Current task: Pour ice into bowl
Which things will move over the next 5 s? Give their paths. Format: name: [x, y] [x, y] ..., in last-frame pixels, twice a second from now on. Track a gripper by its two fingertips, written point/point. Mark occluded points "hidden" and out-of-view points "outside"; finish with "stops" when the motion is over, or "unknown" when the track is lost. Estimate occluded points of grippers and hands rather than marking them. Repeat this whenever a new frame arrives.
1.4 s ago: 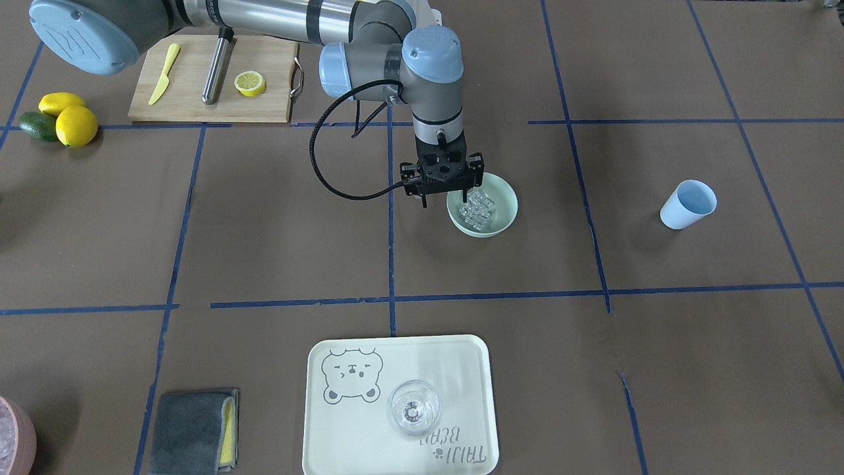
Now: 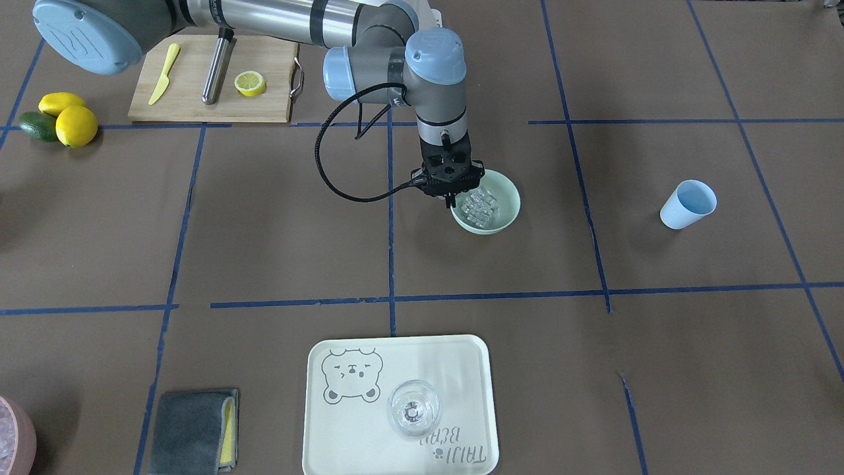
green bowl with ice: [485, 202] [467, 184] [368, 190] [221, 211] [126, 208] [94, 208] [91, 215] stops
robot's right gripper: [451, 206]/[449, 206] [452, 187]/[450, 187] [338, 195]/[336, 196] [182, 227]/[180, 228] [81, 215]/[78, 216] [54, 223]/[52, 224] [56, 226]/[52, 228] [44, 227]/[6, 240] outside outside outside

